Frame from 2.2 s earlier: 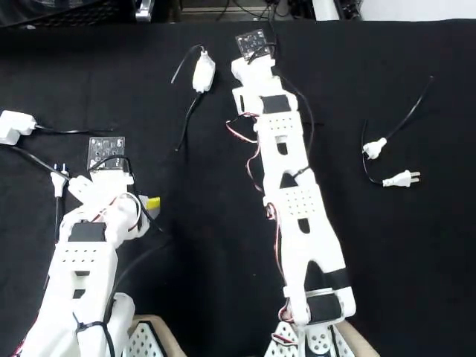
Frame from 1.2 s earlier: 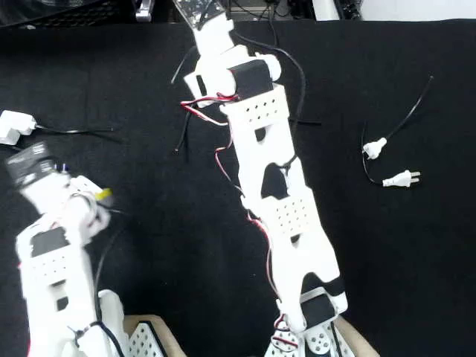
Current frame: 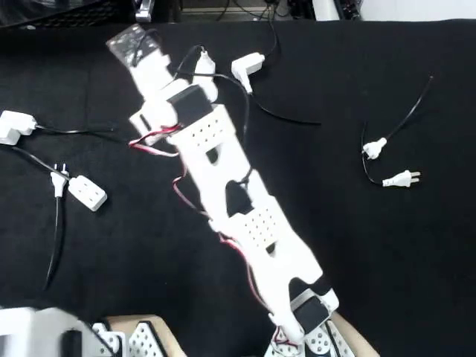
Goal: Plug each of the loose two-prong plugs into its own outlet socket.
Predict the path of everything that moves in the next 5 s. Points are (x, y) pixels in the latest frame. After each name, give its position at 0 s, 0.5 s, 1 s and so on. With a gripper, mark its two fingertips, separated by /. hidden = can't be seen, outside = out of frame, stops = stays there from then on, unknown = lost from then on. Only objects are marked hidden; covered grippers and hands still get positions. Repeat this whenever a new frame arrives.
right gripper: (167, 132)/(182, 123) (130, 167)/(145, 153) (93, 202)/(109, 184) (86, 210)/(101, 188) (82, 210)/(98, 188) (80, 207)/(96, 186) (80, 205)/(97, 185) (80, 203)/(97, 185) stops

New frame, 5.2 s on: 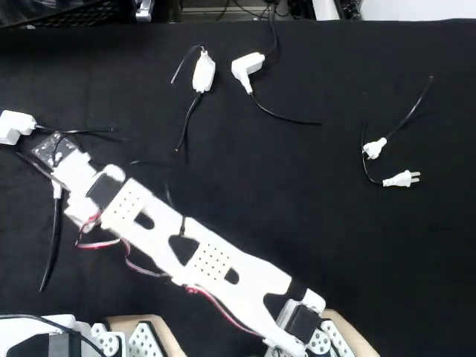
white outlet socket with black cord: hidden hidden hidden (215, 164) (225, 186) (233, 197) stops
right gripper: (83, 203)/(100, 187) (144, 172)/(162, 160) (194, 150)/(213, 141) (205, 167)/(224, 158) (215, 189)/(235, 180) (221, 194)/(245, 185) (257, 172)/(284, 165) (321, 159)/(347, 161) (366, 157)/(388, 154) (390, 158)/(407, 143) (398, 172)/(402, 149)

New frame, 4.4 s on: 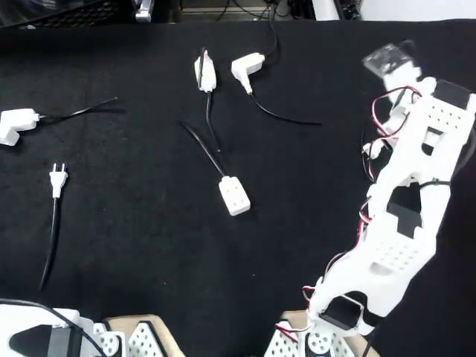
white two-prong plug with black cord: (401, 178) (401, 178) (399, 182) (393, 191) (389, 196) (389, 196) (387, 205) (385, 210) (384, 207) hidden hidden
right gripper: (390, 156)/(409, 142) (393, 167)/(398, 144) (400, 187)/(403, 165) (398, 188)/(401, 166) (391, 169)/(394, 148) (387, 188)/(393, 167) (384, 207)/(391, 189) (382, 215)/(389, 200) (380, 211)/(389, 201) (340, 212)/(348, 203) (276, 215)/(281, 205)

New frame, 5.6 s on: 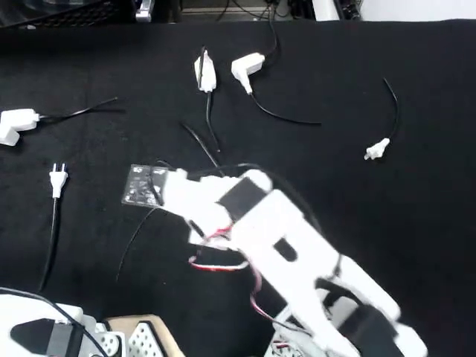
white two-prong plug with black cord: hidden (184, 238) (188, 239) (194, 240) stops
left gripper: outside outside outside outside outside (98, 186)/(132, 188) (134, 188)/(158, 205) (140, 187)/(156, 208) (146, 186)/(158, 203) (157, 191)/(163, 206) (177, 212)/(181, 235)
right gripper: (198, 219)/(200, 208) (188, 237)/(192, 226) (198, 239)/(203, 226) (219, 231)/(228, 215) (226, 232)/(234, 216) (227, 235)/(236, 219) (233, 237)/(241, 220) (254, 234)/(263, 218) (293, 222)/(305, 209) (330, 212)/(347, 204) (337, 209)/(354, 204)

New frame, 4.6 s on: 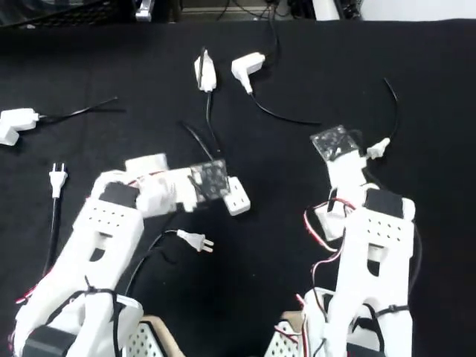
white two-prong plug with black cord: (195, 240) (195, 240) hidden hidden hidden hidden hidden hidden hidden hidden (211, 235)
left gripper: (160, 194)/(165, 210) (182, 217)/(185, 241) (185, 229)/(183, 252) (185, 232)/(181, 253) (188, 237)/(182, 257) (189, 235)/(186, 255) (189, 229)/(188, 251) (194, 237)/(192, 264) (199, 235)/(196, 263) (201, 235)/(199, 261) (205, 232)/(203, 246)

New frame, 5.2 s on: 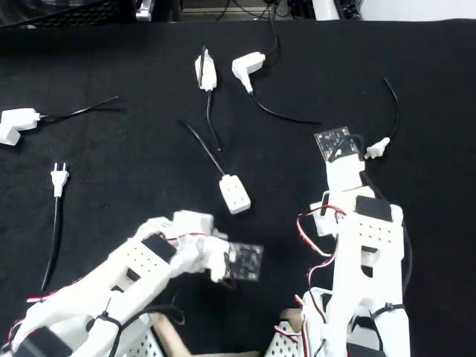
white two-prong plug with black cord: (211, 235) (190, 193) (187, 166) (189, 185) hidden hidden hidden (256, 172) (252, 178) (251, 181) hidden
left gripper: (206, 231)/(205, 240) (184, 190)/(185, 199) (180, 169)/(187, 174) (182, 186)/(188, 192) (202, 195)/(207, 201) (223, 188)/(229, 194) (239, 179)/(245, 185) (249, 174)/(257, 180) (245, 180)/(252, 186) (245, 183)/(253, 189) (246, 185)/(254, 191)
right gripper: (333, 210)/(350, 205) (321, 216)/(338, 211) (321, 216)/(338, 211) (320, 217)/(337, 212) (322, 208)/(339, 205) (324, 195)/(341, 194) (326, 182)/(343, 183) (316, 174)/(334, 174) (273, 179)/(290, 175) (256, 187)/(273, 179) (251, 194)/(266, 185)

